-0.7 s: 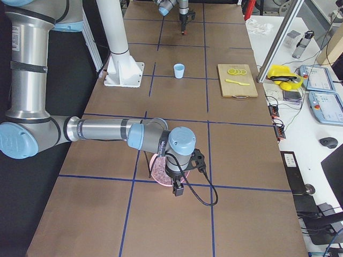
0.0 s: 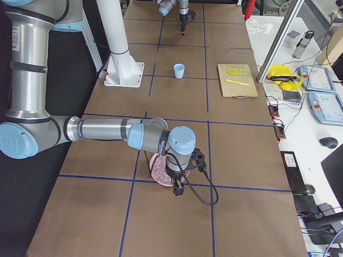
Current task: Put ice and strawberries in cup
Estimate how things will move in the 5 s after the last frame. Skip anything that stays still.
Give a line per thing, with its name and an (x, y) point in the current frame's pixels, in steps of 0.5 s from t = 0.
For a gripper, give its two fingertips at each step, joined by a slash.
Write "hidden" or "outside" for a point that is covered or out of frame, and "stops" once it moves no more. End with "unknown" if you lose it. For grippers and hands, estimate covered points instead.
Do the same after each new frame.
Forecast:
red strawberry: (183, 33) (183, 31) (183, 30) (182, 37) (181, 44) (181, 50) (180, 57) (180, 62) hidden hidden hidden
robot's left gripper: (182, 32)/(181, 36) (182, 34)/(181, 35) (182, 30)/(182, 32) (184, 30)/(184, 31) (179, 45)/(180, 47) (179, 56)/(180, 58) (176, 61)/(178, 64) (176, 62)/(178, 65) (176, 59)/(178, 65) (182, 48)/(181, 55) (191, 23)/(188, 29)

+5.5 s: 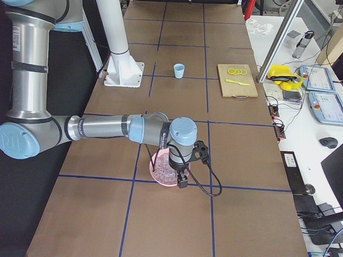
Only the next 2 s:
robot's left gripper: (191, 2)/(187, 6) outside/(184, 1) stops

